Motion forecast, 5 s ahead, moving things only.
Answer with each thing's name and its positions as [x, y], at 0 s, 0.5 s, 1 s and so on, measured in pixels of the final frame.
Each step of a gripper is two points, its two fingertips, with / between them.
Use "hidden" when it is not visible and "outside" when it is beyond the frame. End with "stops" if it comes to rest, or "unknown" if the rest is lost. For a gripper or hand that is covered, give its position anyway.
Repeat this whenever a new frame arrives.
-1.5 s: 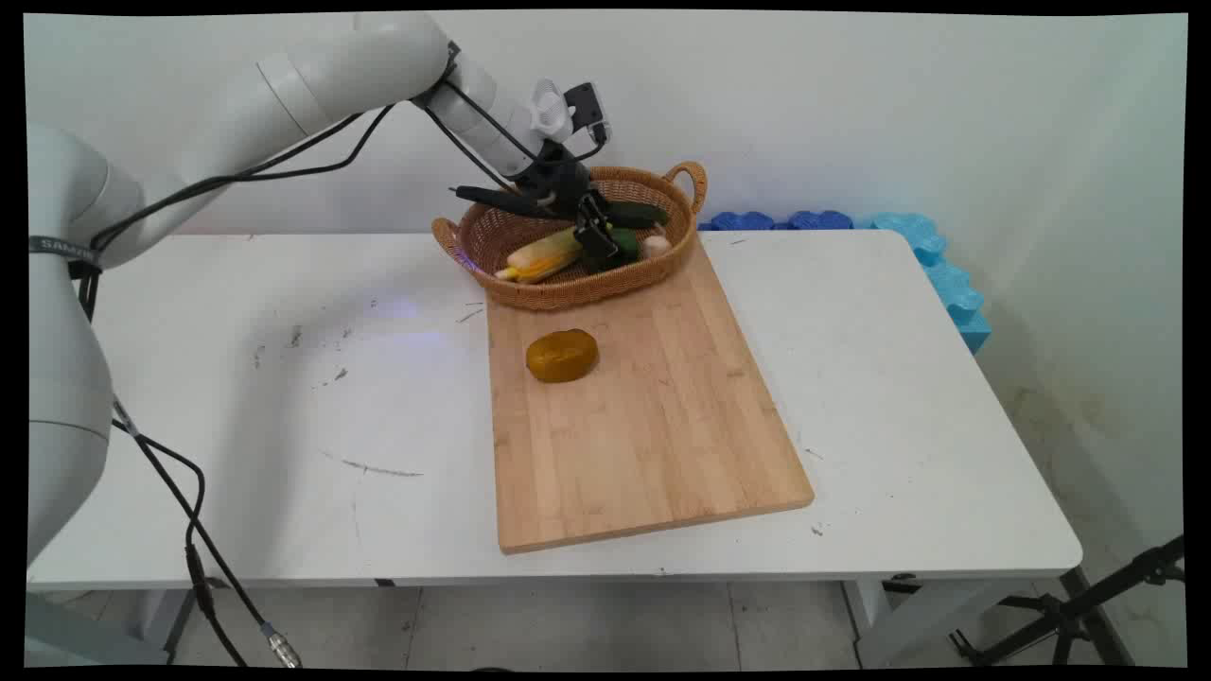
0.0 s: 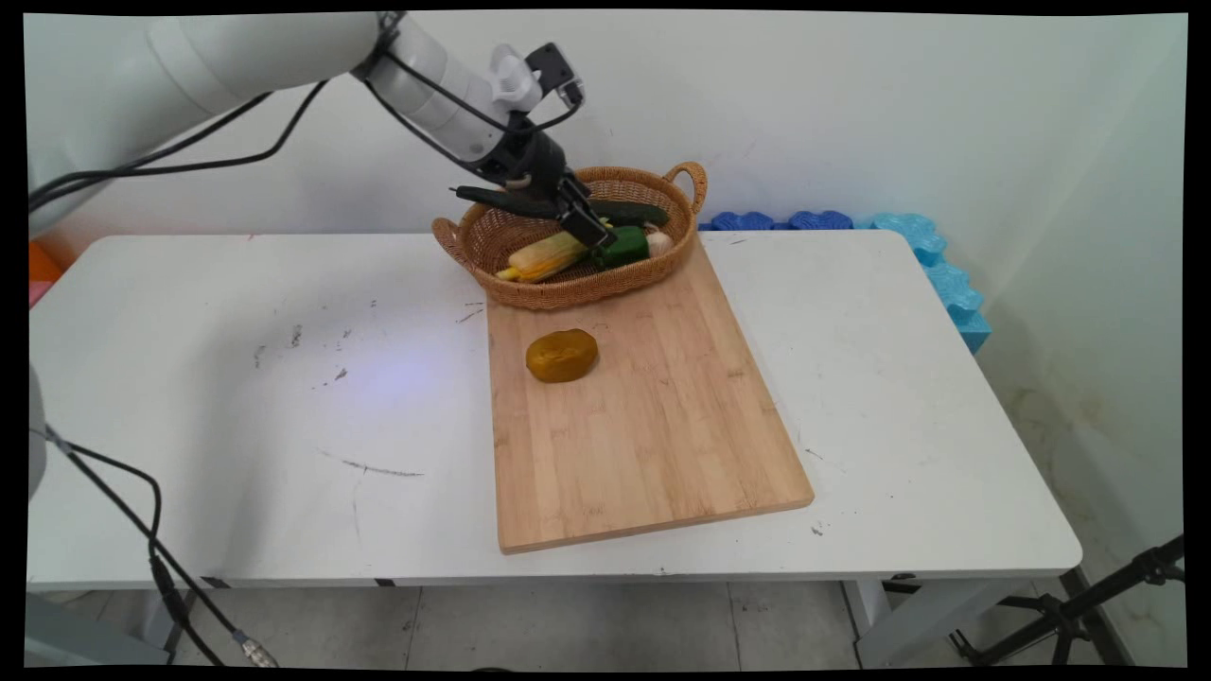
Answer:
brown potato: [562, 356] [562, 356] [562, 356] [562, 356] [564, 355] [564, 335] [559, 296] [554, 258] [543, 236] [532, 214] [526, 200]
robot gripper: [600, 252]/[615, 238] [564, 294]/[581, 284] [545, 347]/[563, 338] [545, 380]/[564, 370] [556, 381]/[573, 370] [562, 358]/[577, 347] [561, 319]/[576, 307] [559, 280]/[574, 269] [544, 258]/[559, 247] [529, 236]/[544, 225] [520, 223]/[536, 212]

